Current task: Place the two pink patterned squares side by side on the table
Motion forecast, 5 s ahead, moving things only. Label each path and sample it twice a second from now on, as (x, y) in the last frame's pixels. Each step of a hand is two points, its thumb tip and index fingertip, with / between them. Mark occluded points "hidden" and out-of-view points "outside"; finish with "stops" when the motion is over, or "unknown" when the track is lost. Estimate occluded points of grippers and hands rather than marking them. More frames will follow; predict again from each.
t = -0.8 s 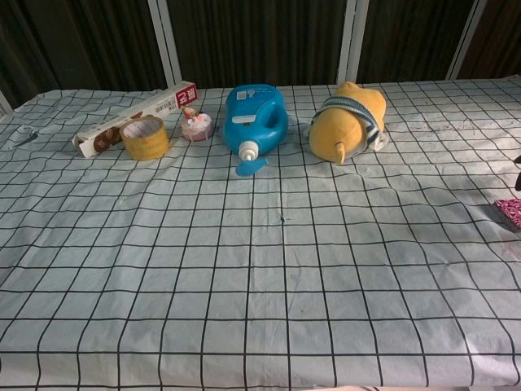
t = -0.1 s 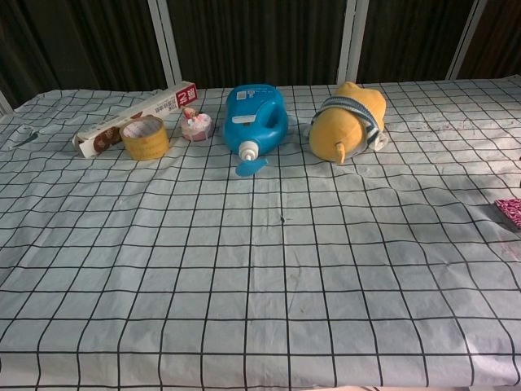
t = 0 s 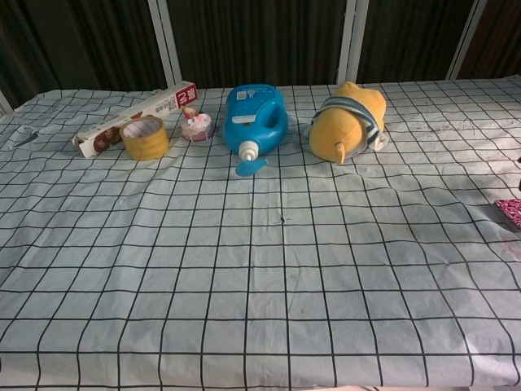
pink patterned square card: (513, 212) (513, 212) (513, 210) (504, 199) (459, 200) (413, 223) stops
pink patterned square card: hidden hidden hidden (514, 213) (514, 213) (514, 213) (514, 213) (514, 213) (514, 214) (513, 210) (503, 216)
pink patterned square card: hidden hidden hidden hidden hidden hidden hidden hidden hidden (512, 210) (500, 218)
right robot hand: (519, 223)/(519, 191) (519, 225)/(519, 196) (519, 225)/(519, 197) (514, 217)/(506, 186) (471, 216)/(446, 184) (435, 234)/(408, 198) (491, 223)/(463, 177) (519, 227)/(516, 193) (519, 230)/(519, 201) (519, 228)/(519, 198) (512, 236)/(492, 202)

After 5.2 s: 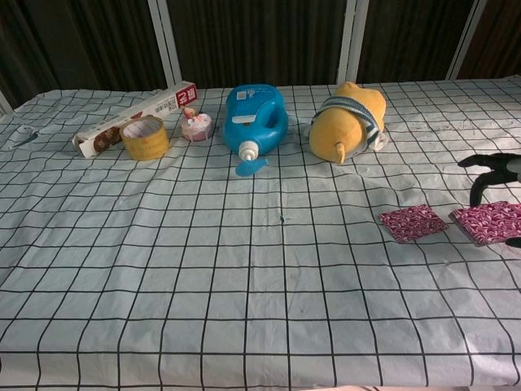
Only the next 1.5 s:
pink patterned square card: (496, 222) (471, 253) stops
pink patterned square card: (492, 224) (411, 220) stops
right robot hand: (506, 242)/(474, 206) (486, 275)/(437, 224) (519, 210)/(488, 160) outside

